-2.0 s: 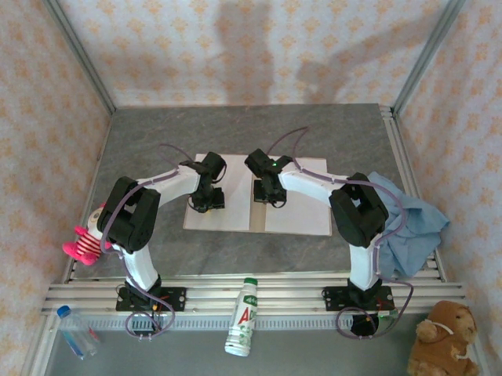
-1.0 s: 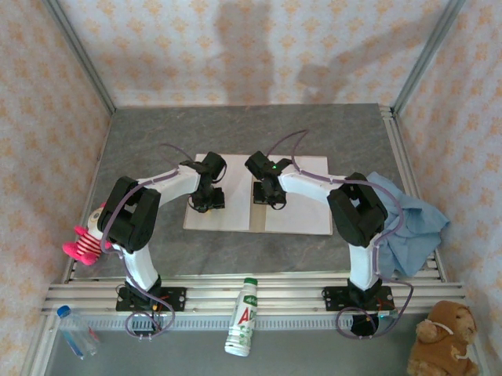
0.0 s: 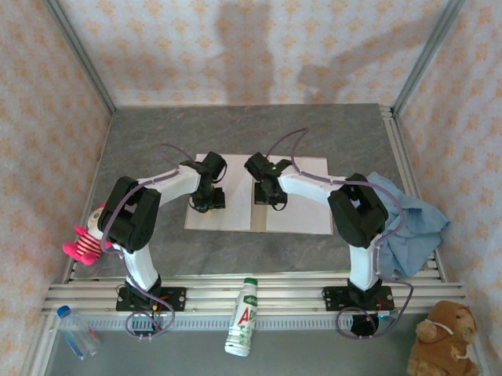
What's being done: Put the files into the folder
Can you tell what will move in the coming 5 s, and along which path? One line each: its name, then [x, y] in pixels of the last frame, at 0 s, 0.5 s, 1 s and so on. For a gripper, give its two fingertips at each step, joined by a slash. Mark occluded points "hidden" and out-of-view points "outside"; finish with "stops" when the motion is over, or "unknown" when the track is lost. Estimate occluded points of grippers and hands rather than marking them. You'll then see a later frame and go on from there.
white paper sheet: [298, 195] [298, 195] [298, 195] [299, 194] [301, 199] [303, 204] stops
left gripper: [209, 210]/[212, 210] [209, 210]/[212, 210] [209, 210]/[212, 210] [209, 210]/[212, 210] [209, 210]/[212, 210] [210, 210]/[213, 210] [207, 207]/[214, 206] [203, 203]/[215, 203] [189, 199]/[210, 197] [174, 203]/[199, 198] [173, 210]/[196, 202]
right gripper: [267, 202]/[270, 202] [267, 203]/[271, 203] [267, 205]/[271, 205] [267, 205]/[271, 205] [269, 206]/[272, 206] [271, 208]/[274, 208] [274, 205]/[279, 205] [278, 203]/[283, 203] [296, 206]/[302, 208] [319, 214]/[325, 216] [324, 216]/[330, 219]

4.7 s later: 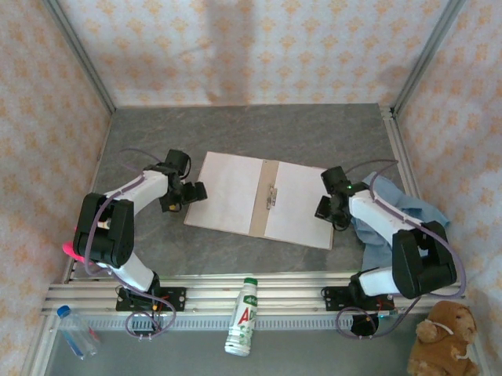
brown cardboard folder: [260, 199] [260, 199] [260, 199] [260, 199] [261, 199] [262, 198] [263, 196] [264, 195] [260, 191] [249, 187] [237, 184]
white paper sheet: [301, 205] [301, 205] [301, 205] [301, 205] [302, 205] [302, 205] [302, 205] [302, 204] [298, 197] [281, 194] [262, 193]
left gripper: [172, 208]/[196, 202] [174, 211]/[195, 202] [176, 219]/[192, 209] [179, 226]/[190, 214] [181, 227]/[190, 216] [183, 221]/[190, 212] [187, 211]/[193, 204] [191, 207]/[195, 202] [188, 205]/[192, 200] [189, 197]/[193, 193] [192, 188]/[196, 184]
right gripper: [323, 216]/[329, 219] [324, 216]/[330, 219] [323, 216]/[329, 219] [323, 215]/[329, 219] [323, 215]/[329, 219] [323, 215]/[329, 219] [323, 215]/[329, 219] [323, 215]/[329, 219] [318, 202]/[322, 205] [316, 197]/[321, 200] [317, 195]/[321, 198]

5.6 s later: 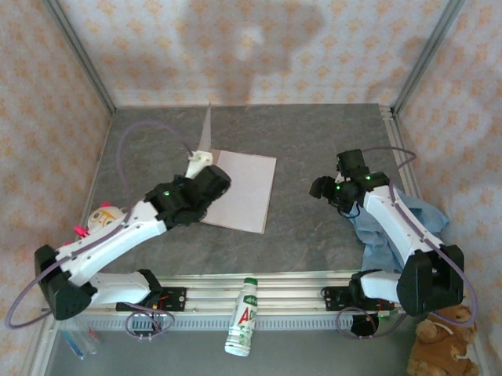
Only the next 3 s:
brown cardboard folder: [222, 180] [245, 183] [248, 187] stops
white paper sheet: [239, 191] [252, 189] hidden hidden hidden hidden hidden
left gripper: [196, 178]/[200, 174] [270, 208]/[271, 202] [293, 225]/[290, 212] [268, 218]/[264, 191] [174, 197]/[201, 183] [138, 186]/[177, 177] [141, 180]/[178, 174]
right gripper: [317, 193]/[322, 196] [318, 192]/[322, 196] [321, 191]/[325, 194] [323, 189]/[331, 193] [332, 179]/[358, 187] [336, 174]/[371, 184] [336, 172]/[373, 181]

